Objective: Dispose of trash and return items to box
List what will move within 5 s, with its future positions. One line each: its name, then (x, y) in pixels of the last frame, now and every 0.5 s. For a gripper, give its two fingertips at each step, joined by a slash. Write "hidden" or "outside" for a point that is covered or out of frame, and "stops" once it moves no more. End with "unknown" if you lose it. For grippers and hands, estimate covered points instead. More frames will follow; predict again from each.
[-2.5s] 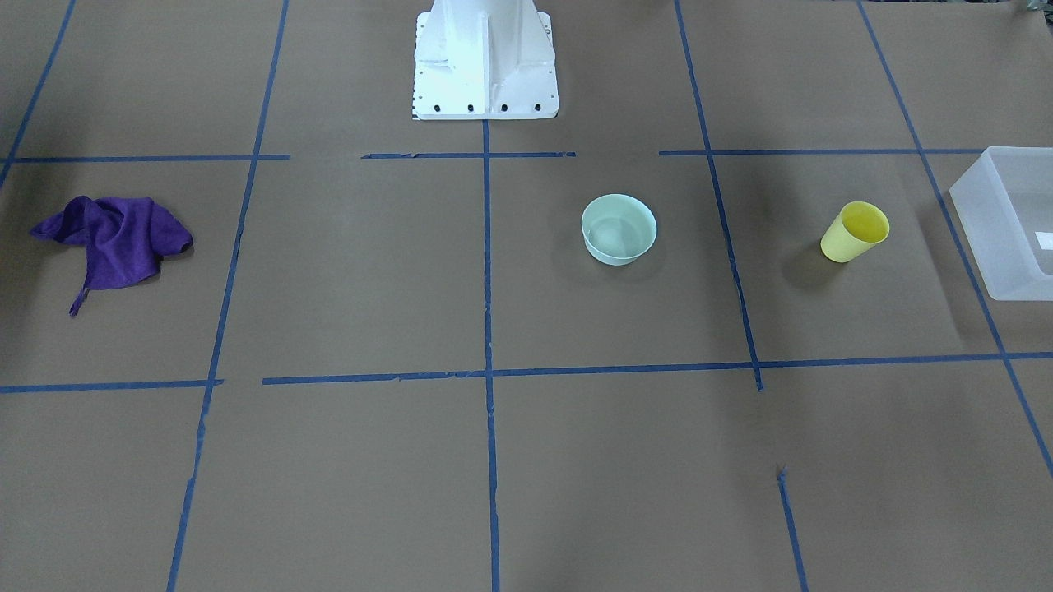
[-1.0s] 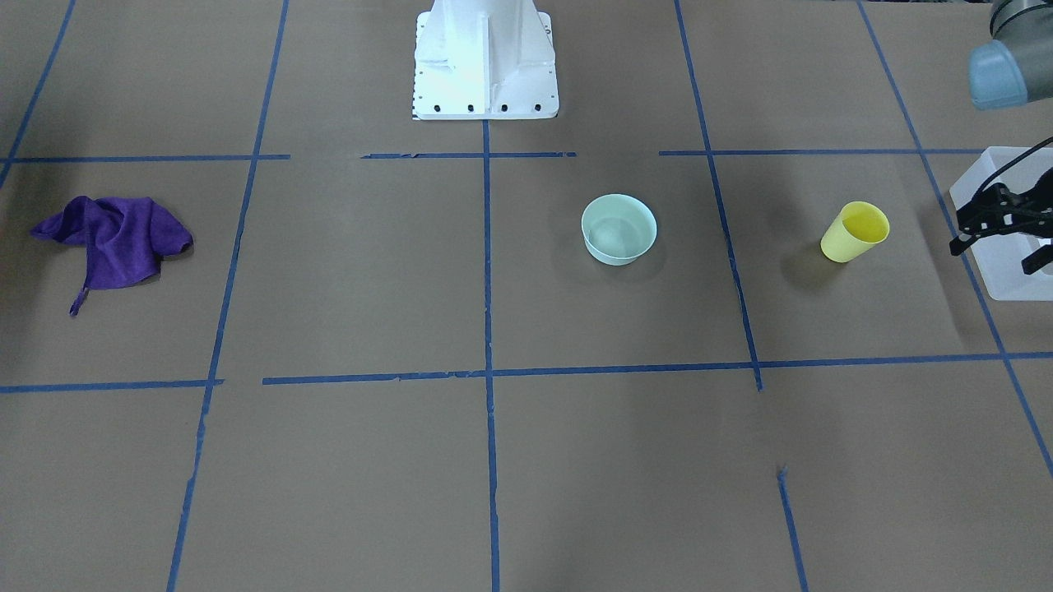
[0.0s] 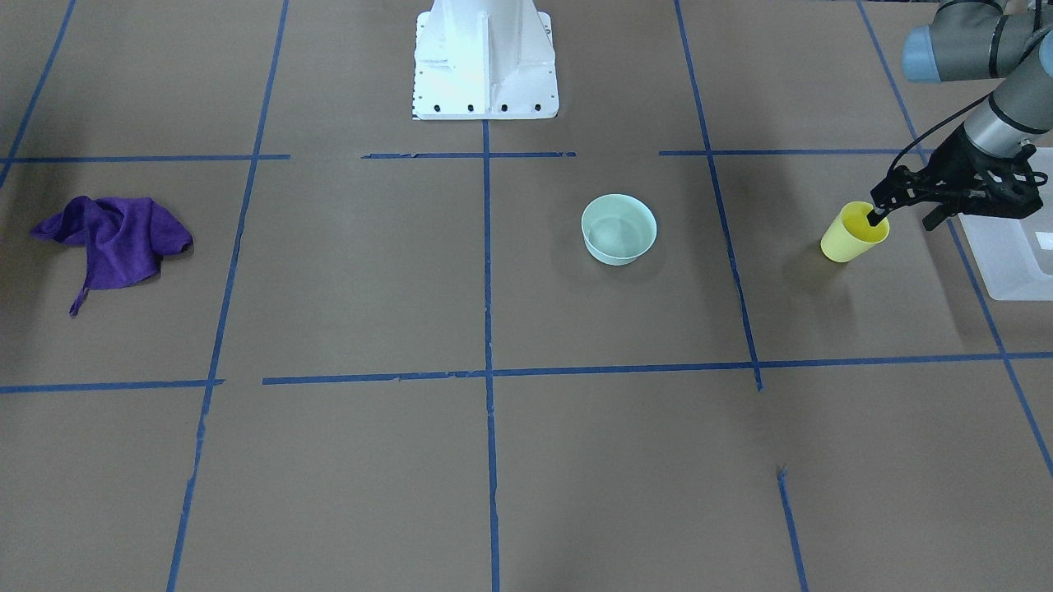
yellow cup: (854, 232) (854, 232) (854, 232) (854, 231) (853, 230) (854, 228) (875, 214) (900, 210) (930, 208) (972, 210) (1007, 212)
robot's left gripper: (925, 226)/(873, 221) (914, 224)/(862, 220) (913, 225)/(862, 221) (909, 229)/(858, 226) (893, 236)/(858, 233) (873, 231)/(871, 230) (896, 216)/(894, 216) (920, 209)/(918, 209) (953, 210)/(951, 210) (1011, 209)/(1009, 209) (1040, 215)/(1038, 215)
robot's right gripper: outside outside outside (14, 239)/outside (57, 240)/outside (81, 241)/(10, 252) (94, 246)/(26, 253) (108, 228)/(43, 233) (147, 215)/(85, 222) (159, 210)/(99, 218) (149, 216)/(118, 220)

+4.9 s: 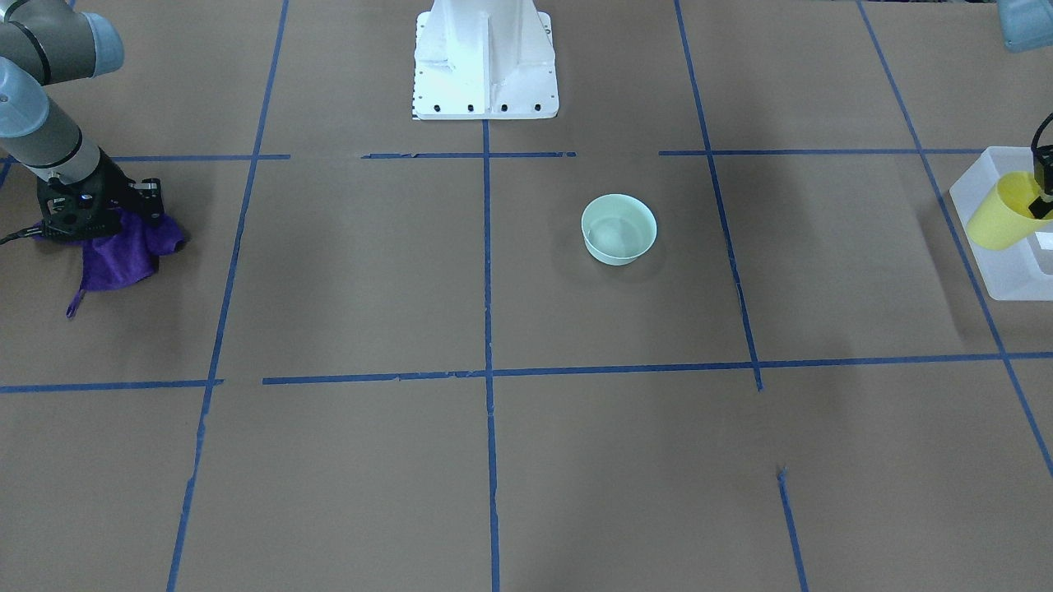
yellow cup: (1007, 212) hidden hidden hidden hidden (1040, 206) (1032, 208) (1023, 210) stops
purple cloth: (115, 242) (107, 234) (85, 220) (37, 196) hidden hidden hidden hidden hidden hidden hidden
robot's left gripper: (1037, 215)/(1035, 215) outside outside outside outside outside (1051, 211)/(1051, 211) (1051, 214)/(1046, 213) outside/(1033, 209) outside/(1032, 183) outside
robot's right gripper: (153, 214)/(114, 220) (126, 220)/(120, 221) (95, 195)/(88, 196) (50, 176)/(44, 176) (4, 171)/outside outside outside outside outside outside outside

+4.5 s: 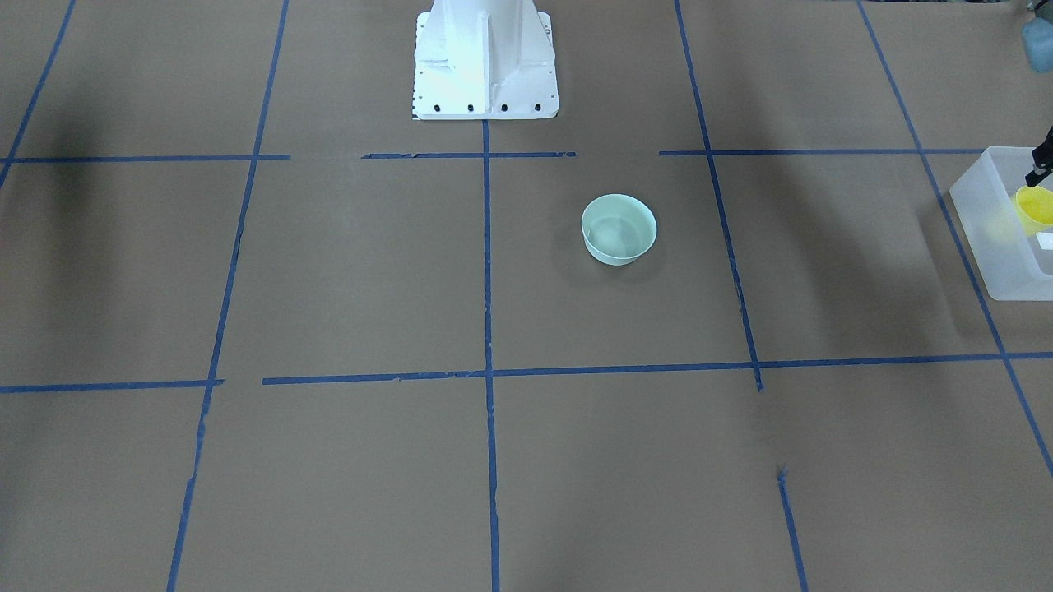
pale green bowl: (619, 229) (619, 229) (619, 229) (619, 229) (619, 229) (619, 229) (619, 229) (620, 229) (621, 229) (626, 227) (641, 223)
robot's left gripper: outside/(1033, 183) outside outside (1051, 215)/(983, 213) (859, 205)/(804, 202) (729, 200)/(678, 202) (679, 208)/(632, 218) (666, 205)/(622, 217) (665, 215)/(631, 226) (647, 221)/(646, 221) (664, 214)/(662, 215)

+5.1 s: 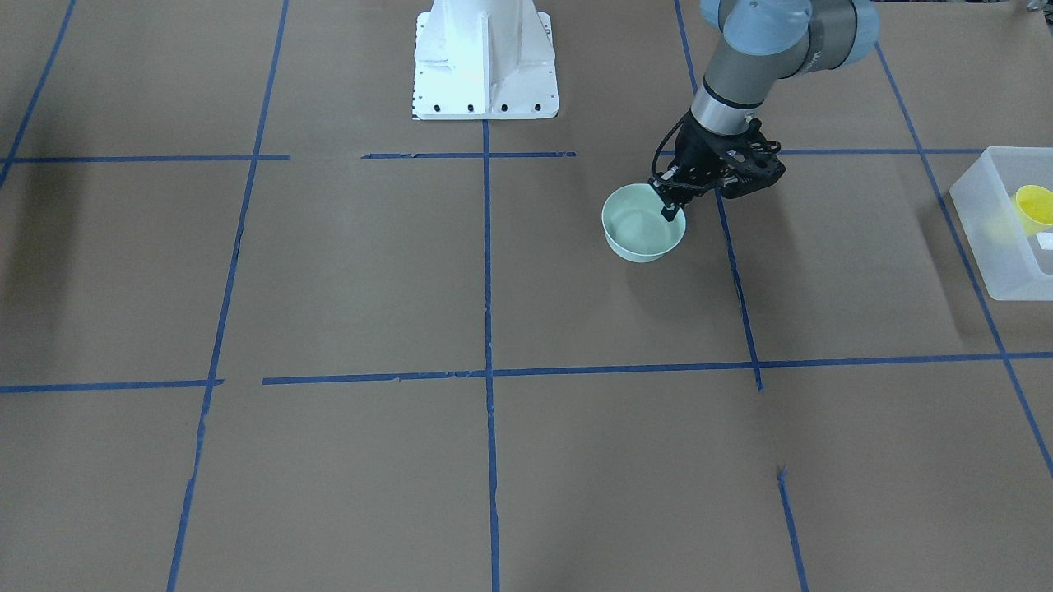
pale green bowl: (643, 222) (747, 233) (850, 244) (926, 252) hidden hidden hidden hidden hidden hidden hidden
robot's left gripper: (669, 215)/(668, 215) (723, 231)/(722, 231) (821, 248)/(819, 248) (1000, 253)/(999, 253) outside outside outside outside outside outside outside

